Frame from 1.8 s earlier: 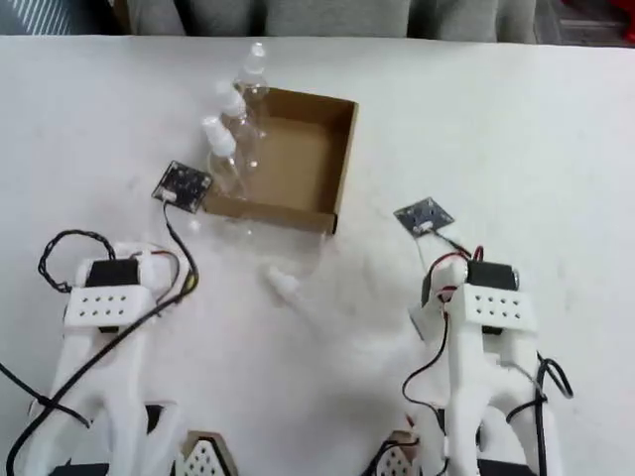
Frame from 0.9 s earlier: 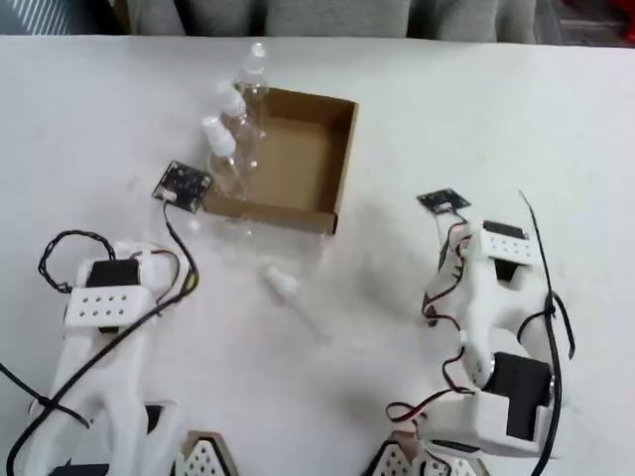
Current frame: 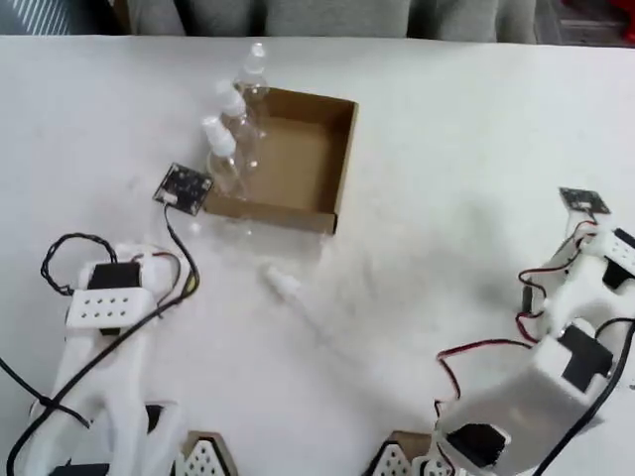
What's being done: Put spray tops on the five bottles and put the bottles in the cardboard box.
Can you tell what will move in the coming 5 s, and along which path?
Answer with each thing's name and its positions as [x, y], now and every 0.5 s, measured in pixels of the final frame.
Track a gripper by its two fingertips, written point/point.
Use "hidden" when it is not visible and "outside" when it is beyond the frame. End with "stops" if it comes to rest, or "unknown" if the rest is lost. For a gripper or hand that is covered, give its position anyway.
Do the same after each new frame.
clear plastic bottle: hidden hidden hidden hidden hidden hidden hidden [371, 196] [340, 228] [339, 238] [342, 241]
white spray top: hidden hidden hidden hidden hidden hidden hidden [190, 113] [294, 64] [338, 59] [332, 77]
left gripper: [150, 272]/[175, 285] [150, 272]/[175, 285] [150, 272]/[175, 285] [150, 272]/[175, 285] [150, 272]/[175, 285] [149, 226]/[181, 234] [149, 179]/[187, 183] [175, 107]/[218, 112] [275, 44]/[328, 56] [320, 41]/[373, 51] [315, 61]/[365, 69]
right gripper: [526, 309]/[555, 322] [521, 307]/[552, 319] [539, 315]/[573, 327] [538, 313]/[573, 327] [527, 290]/[564, 301] [466, 237]/[508, 241] [405, 184]/[452, 181] [340, 174]/[388, 163] [307, 211]/[353, 193] [306, 220]/[352, 202] [307, 224]/[356, 205]

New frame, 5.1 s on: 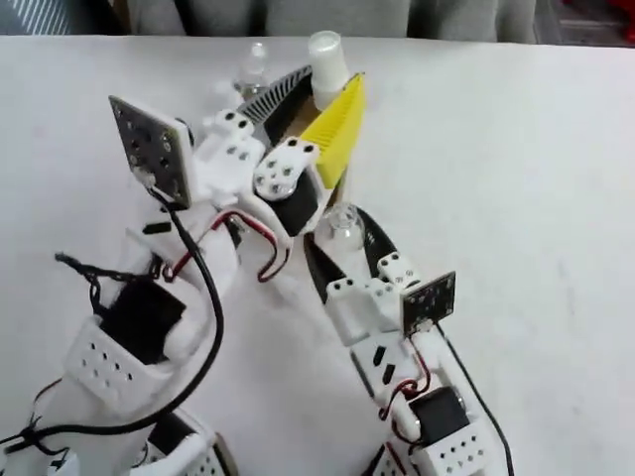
clear plastic bottle: [342, 241] [342, 241] [342, 241] [342, 241] [342, 241] [342, 241] [341, 244] [339, 248] [340, 247] [352, 234] [371, 200]
white spray top: [329, 81] [333, 104] [319, 103] [303, 81] [316, 88] [328, 121] [337, 164] [339, 179] [339, 195] [353, 194] [375, 162]
left gripper: [312, 65]/[362, 73] [316, 87]/[362, 95] [301, 84]/[350, 92] [281, 63]/[337, 70] [296, 71]/[348, 79] [311, 107]/[357, 115] [323, 150]/[363, 161] [309, 158]/[353, 176] [263, 162]/[325, 188] [221, 182]/[290, 206] [189, 221]/[248, 231]
right gripper: [308, 225]/[356, 206] [308, 225]/[356, 206] [308, 225]/[356, 206] [308, 225]/[356, 206] [308, 225]/[356, 206] [308, 226]/[356, 207] [306, 229]/[355, 211] [304, 233]/[354, 216] [304, 232]/[355, 216] [315, 214]/[371, 200] [332, 174]/[396, 160]

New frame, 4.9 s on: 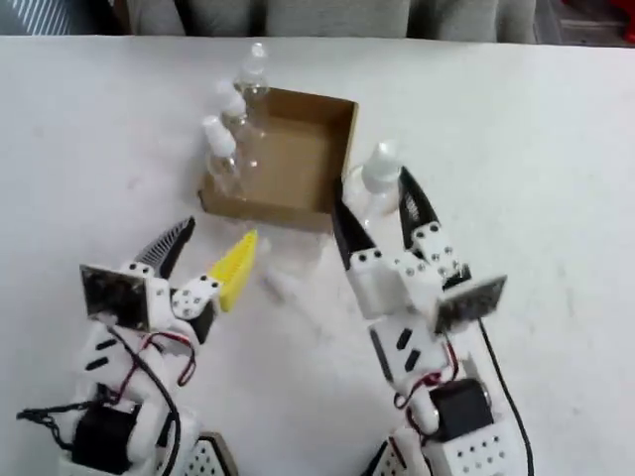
clear plastic bottle: [376, 207] [348, 171] [327, 145] [323, 130] [326, 119] [327, 115] [326, 116] [327, 118] [328, 117] stops
white spray top: [381, 171] [351, 129] [329, 100] [324, 87] [327, 78] [328, 74] [326, 76] [329, 77] [329, 76] [332, 76] [337, 77]
left gripper: [192, 218]/[255, 230] [175, 231]/[220, 235] [168, 235]/[187, 236] [168, 235]/[175, 236] stops
right gripper: [336, 180]/[403, 167] [315, 146]/[369, 133] [298, 121]/[344, 108] [297, 107]/[340, 98] [302, 97]/[342, 89] [305, 91]/[344, 83] [305, 91]/[342, 81] [307, 93]/[343, 84] [308, 92]/[344, 84] [309, 92]/[348, 84] [312, 94]/[354, 85]

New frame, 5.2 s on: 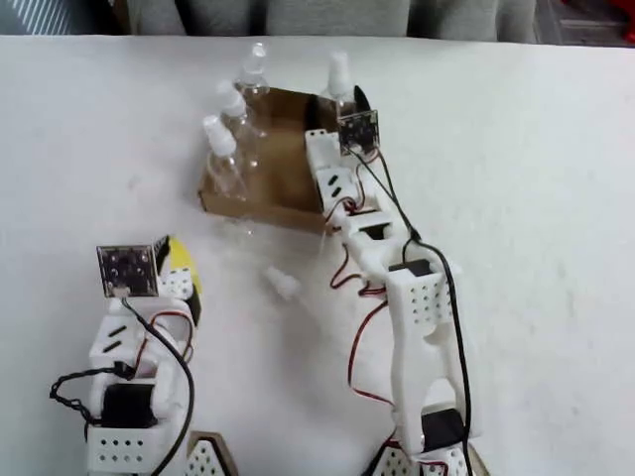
clear plastic bottle: [333, 118] [337, 119] [339, 118] [338, 118] [336, 117] [332, 110] [328, 105] [329, 113] [328, 119] stops
white spray top: [339, 77] [346, 80] [350, 80] [348, 80] [347, 79] [336, 70] [325, 62] [330, 70] [330, 75] stops
right gripper: [313, 95]/[356, 85] [315, 96]/[362, 86] [316, 97]/[362, 89] [316, 98]/[361, 90] [315, 98]/[361, 83] [311, 98]/[358, 77] [307, 101]/[354, 81] [308, 105]/[354, 86] [306, 107]/[351, 87] [307, 99]/[355, 81] [310, 109]/[340, 97]

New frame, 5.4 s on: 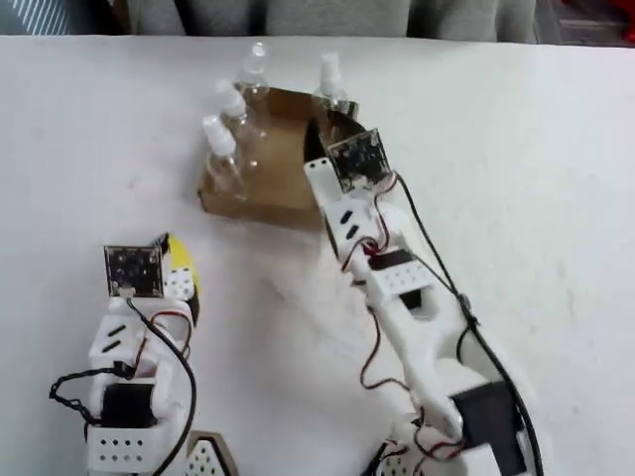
white spray top: [288, 291] [288, 291] [288, 291] hidden hidden hidden hidden [232, 318] [220, 315] [216, 308] [208, 304]
left gripper: [166, 233]/[172, 234] [166, 233]/[172, 234] [163, 233]/[169, 234] [160, 236]/[167, 237] [162, 243]/[169, 244] [141, 258]/[148, 259] [143, 267]/[151, 268] [180, 308]/[192, 310] [193, 305]/[236, 309] [197, 304]/[243, 303] [193, 308]/[232, 299]
right gripper: [313, 117]/[328, 110] [314, 177]/[325, 171] [292, 269]/[306, 258] [277, 296]/[294, 281] [267, 305]/[288, 287] [230, 314]/[251, 294] [210, 322]/[231, 303] [264, 297]/[288, 278] [284, 284]/[307, 265] stops

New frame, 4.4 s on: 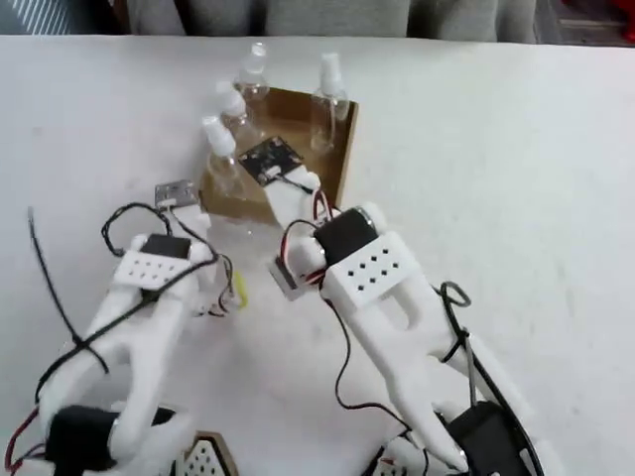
white spray top: [216, 309] [214, 304] [183, 302] [164, 299] [164, 299] [164, 299] [164, 299] [162, 297] [160, 294] stops
clear plastic bottle: [274, 244] [274, 244] [274, 244] [274, 243] [277, 239] [277, 243] [275, 256] [281, 267] [287, 264] [291, 252] [294, 242]
left gripper: [196, 302]/[243, 303] [199, 310]/[241, 301] [168, 298]/[195, 288] [150, 293]/[179, 282] [150, 293]/[179, 282] [150, 293]/[179, 282] [150, 293]/[179, 282] [148, 289]/[177, 279] [147, 286]/[175, 277] stops
right gripper: [282, 284]/[305, 265] [282, 284]/[305, 265] [284, 286]/[310, 268] [266, 244]/[303, 257] [273, 221]/[298, 260] [275, 227]/[297, 262] [276, 249]/[300, 272] [275, 280]/[300, 264] [278, 286]/[303, 248] [283, 269]/[309, 235] [287, 256]/[314, 224]

